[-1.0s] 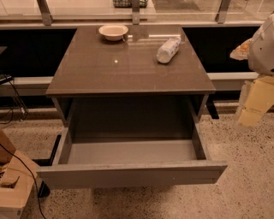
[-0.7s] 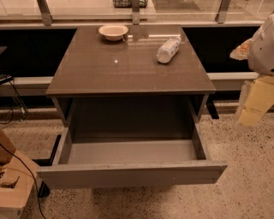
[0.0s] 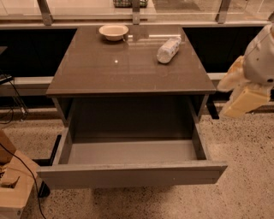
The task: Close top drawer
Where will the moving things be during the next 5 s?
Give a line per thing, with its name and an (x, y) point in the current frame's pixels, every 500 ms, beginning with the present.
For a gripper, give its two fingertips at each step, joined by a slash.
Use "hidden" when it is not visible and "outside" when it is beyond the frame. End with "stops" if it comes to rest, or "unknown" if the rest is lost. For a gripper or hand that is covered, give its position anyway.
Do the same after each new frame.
gray wooden drawer: (132, 144) (132, 144) (132, 144) (132, 144) (132, 144) (132, 144) (132, 144) (132, 144) (132, 144) (132, 136) (132, 136)
robot gripper with yellow fingers: (219, 88)/(223, 115) (214, 104)/(217, 114) (209, 114)/(211, 119) (202, 121)/(205, 127) (190, 135)/(191, 141) (184, 146)/(186, 152) (180, 156)/(182, 161) (177, 166)/(178, 172) (174, 179)/(176, 184) (169, 176)/(171, 180) (169, 174)/(170, 179)

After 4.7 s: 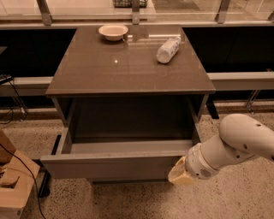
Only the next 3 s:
gray wooden drawer: (132, 136) (132, 136) (132, 130) (132, 125) (132, 125) (132, 121) (132, 116)
robot gripper with yellow fingers: (169, 176)/(171, 180) (168, 173)/(170, 178) (165, 164)/(167, 169) (162, 156)/(163, 161) (159, 154)/(161, 158) (155, 147)/(157, 151) (153, 137)/(154, 141)

